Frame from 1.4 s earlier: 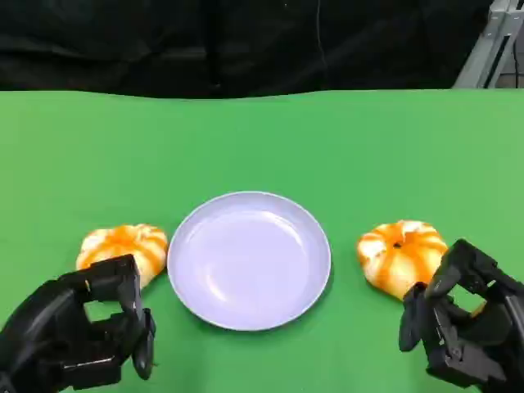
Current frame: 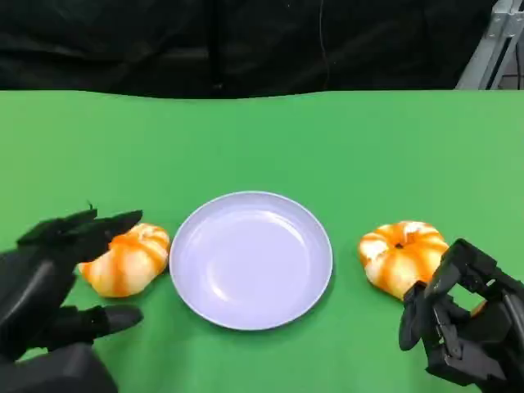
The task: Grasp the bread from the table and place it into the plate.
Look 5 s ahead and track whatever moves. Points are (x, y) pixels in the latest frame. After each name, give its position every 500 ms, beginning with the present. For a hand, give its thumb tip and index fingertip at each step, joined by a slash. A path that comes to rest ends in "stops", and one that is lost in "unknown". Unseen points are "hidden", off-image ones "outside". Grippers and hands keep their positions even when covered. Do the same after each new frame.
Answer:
orange striped ring bread: (124, 259) (123, 259) (122, 258) (127, 255) (128, 245) (149, 209) (208, 232) (256, 245) (254, 230) (250, 254) (251, 254)
left robot hand: (142, 314)/(142, 214) (130, 306)/(138, 229) (124, 297)/(136, 236) (126, 289)/(138, 234) (125, 277)/(135, 228) (140, 247)/(155, 194) (192, 268)/(217, 217) (231, 285)/(267, 232) (222, 288)/(264, 225) (221, 292)/(257, 245) (223, 290)/(254, 245)

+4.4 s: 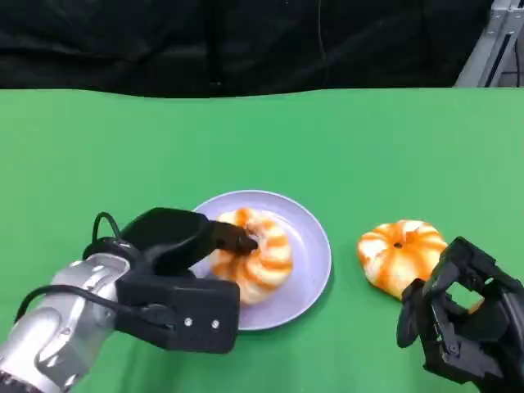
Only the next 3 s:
orange striped ring bread: (250, 255) (251, 254) (252, 253) (261, 251) (291, 247) stops
left robot hand: (220, 292)/(257, 245) (223, 291)/(255, 245) (226, 289)/(252, 245) (228, 282)/(254, 239) (252, 245)/(269, 174) (170, 268)/(206, 243) (120, 316)/(123, 310)

